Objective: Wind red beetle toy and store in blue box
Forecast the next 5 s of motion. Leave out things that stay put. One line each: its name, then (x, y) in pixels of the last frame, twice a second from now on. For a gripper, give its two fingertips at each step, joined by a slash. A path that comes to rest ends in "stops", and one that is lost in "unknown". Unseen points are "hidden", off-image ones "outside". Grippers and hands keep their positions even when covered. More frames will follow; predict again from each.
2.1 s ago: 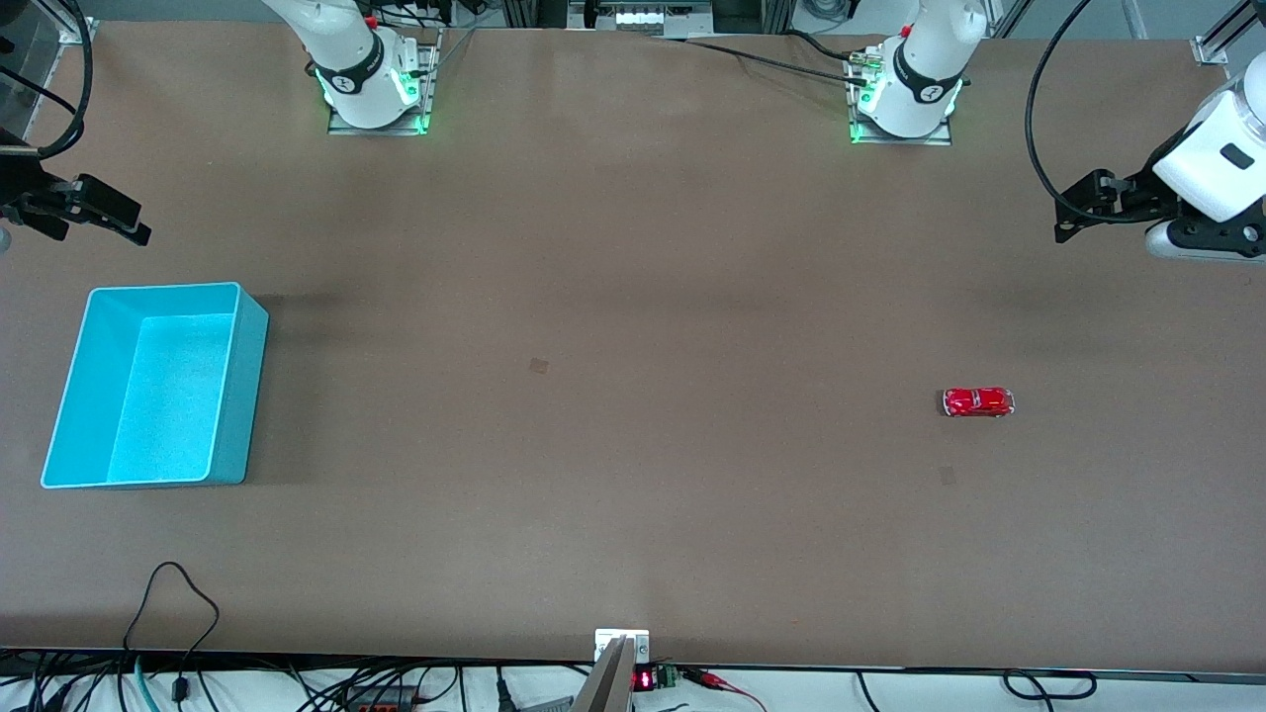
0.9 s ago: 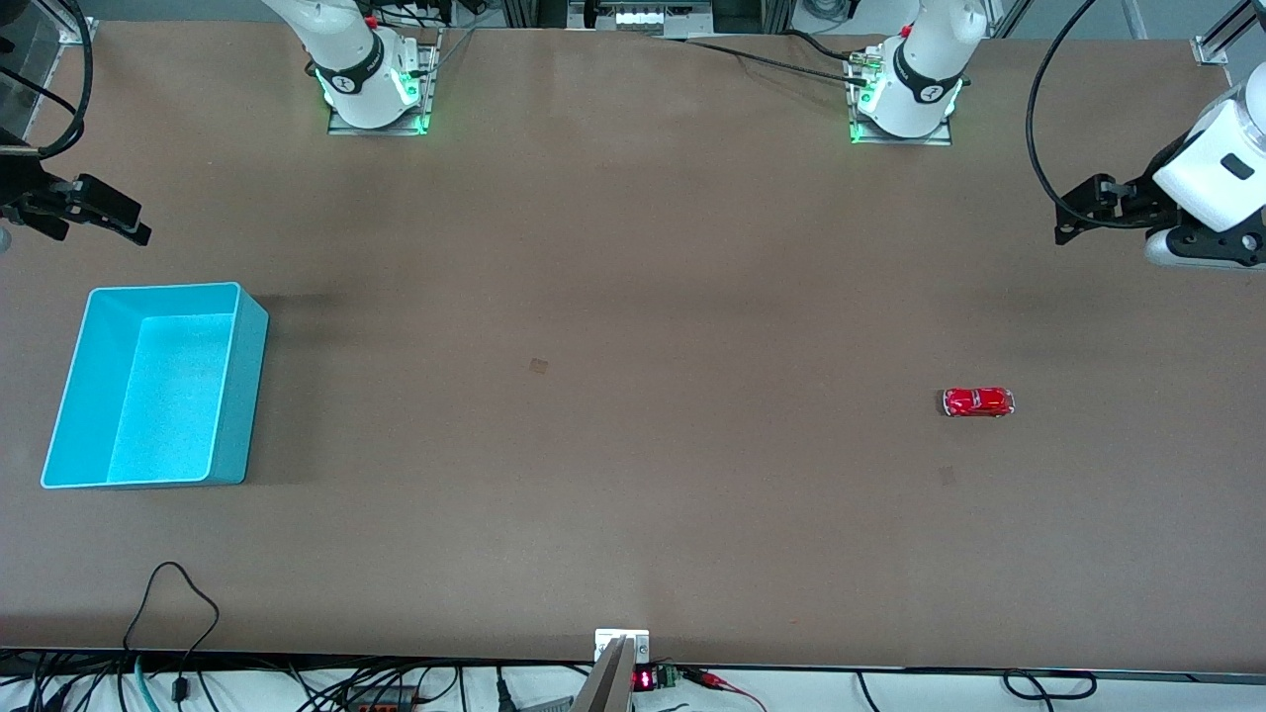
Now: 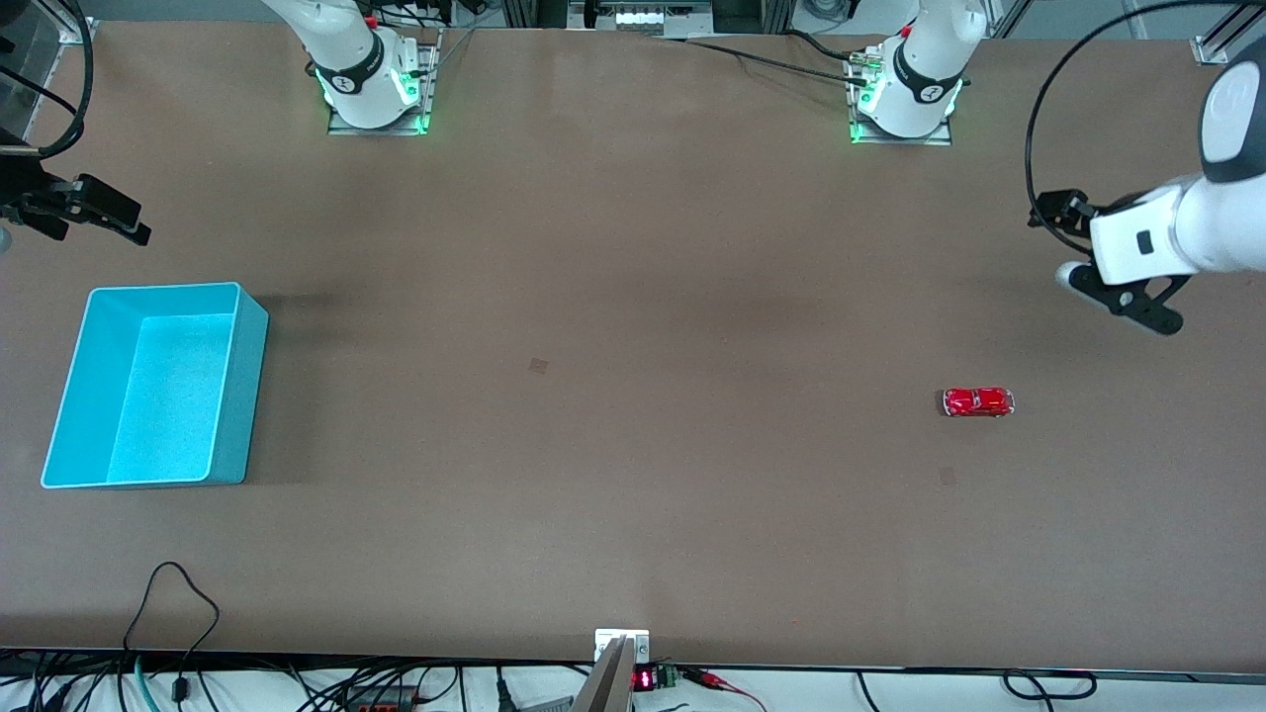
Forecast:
red beetle toy car: (977, 401) (977, 401) (977, 401) (977, 401) (977, 402) (980, 403) (998, 403) (1017, 402) (1033, 400) (1049, 398) (979, 404)
robot's left gripper: (1036, 219)/(1096, 251) (1040, 296)/(1074, 349) (1023, 345)/(1044, 399) (994, 368)/(1006, 419) (985, 382)/(992, 421) (985, 390)/(988, 413) (985, 390)/(988, 413) (1011, 389)/(1015, 411) (1062, 386)/(1067, 408) (1063, 386)/(1069, 408) (1054, 372)/(1063, 415)

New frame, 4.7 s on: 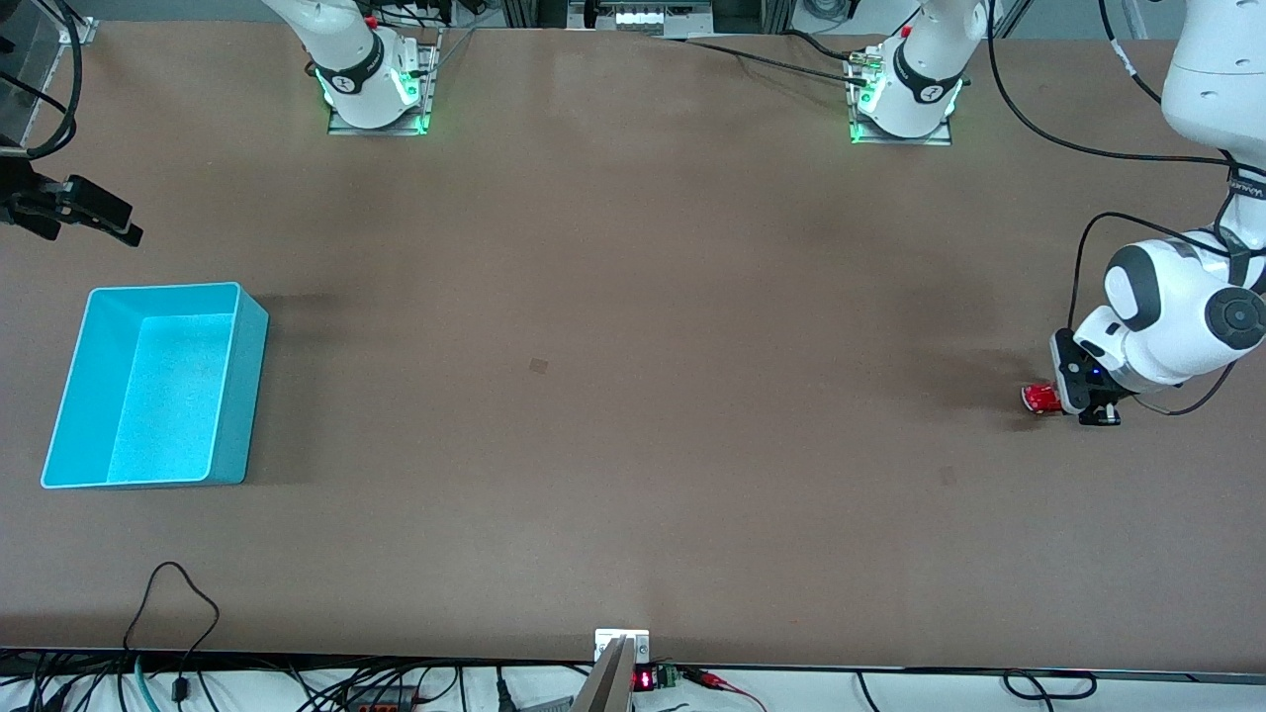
red beetle toy car: (1056, 398) (914, 409) (773, 421) (560, 433) (421, 440) (338, 443) (330, 443) (323, 443) stops
robot's left gripper: (1061, 383)/(1067, 410) (1055, 369)/(1065, 418) (1069, 360)/(1080, 410) (1096, 359)/(1108, 413) (1134, 345)/(1147, 404) (1152, 311)/(1175, 373) (1137, 276)/(1191, 328) (1105, 255)/(1183, 282) (1081, 261)/(1158, 261) (1066, 251)/(1144, 251) (1066, 249)/(1144, 249)
robot's right gripper: (59, 234)/(135, 239) (60, 234)/(135, 239) (60, 234)/(136, 239) (60, 234)/(136, 239) (61, 234)/(136, 239) (62, 235)/(137, 240) (79, 248)/(152, 253) (100, 283)/(170, 288) (164, 392)/(233, 380) (246, 451)/(303, 420) (270, 481)/(303, 430)

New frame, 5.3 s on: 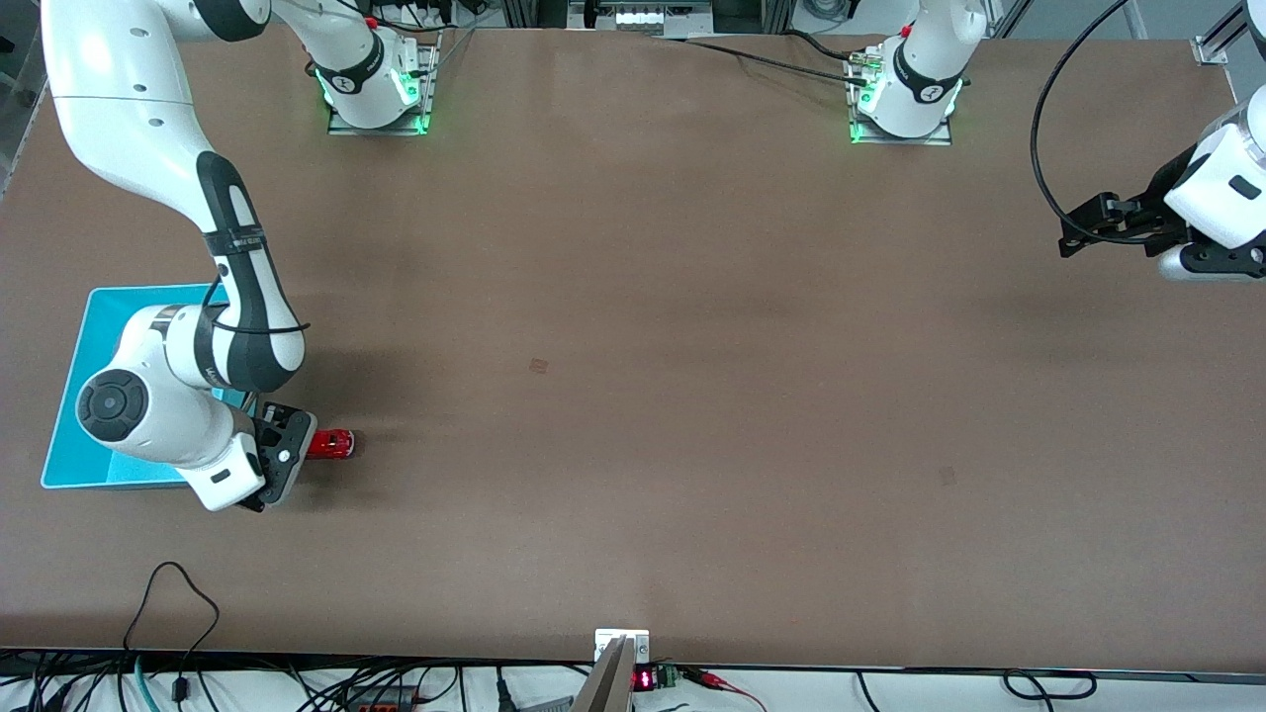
red beetle toy car: (319, 443) (319, 443) (319, 443) (319, 443) (320, 447) (286, 464) (200, 467) (141, 433) (151, 412) (174, 406) (183, 405)
robot's right gripper: (279, 493)/(301, 438) (289, 491)/(305, 436) (304, 485)/(316, 431) (312, 477)/(322, 425) (320, 463)/(325, 436) (292, 485)/(304, 456) (185, 488)/(212, 464) (131, 440)/(160, 430) (141, 417)/(167, 416) (166, 413)/(192, 411) (173, 411)/(198, 409)

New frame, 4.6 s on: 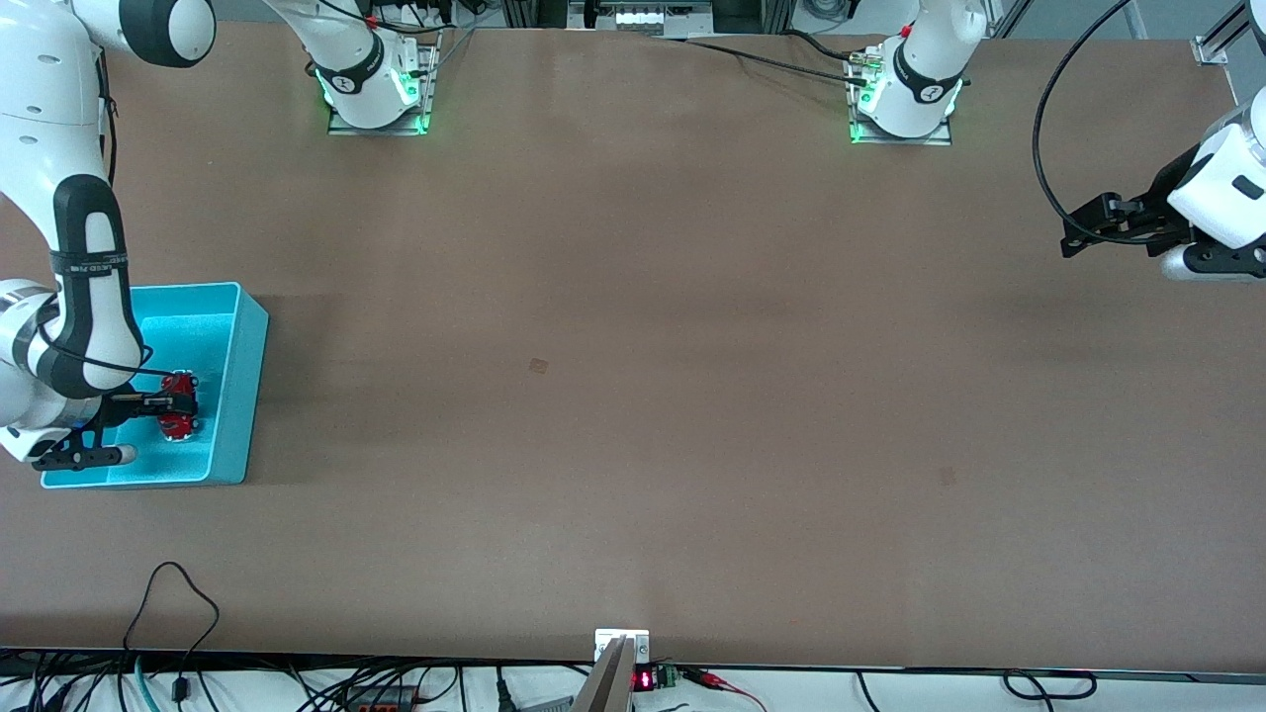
robot's right gripper: (167, 411)/(193, 409) (172, 411)/(199, 409) (155, 413)/(206, 408) (131, 412)/(184, 407) (96, 388)/(155, 377) (145, 368)/(210, 358) (107, 309)/(176, 314) (46, 292)/(116, 300) (56, 278)/(128, 286) (51, 269)/(125, 275) (62, 245)/(136, 250)

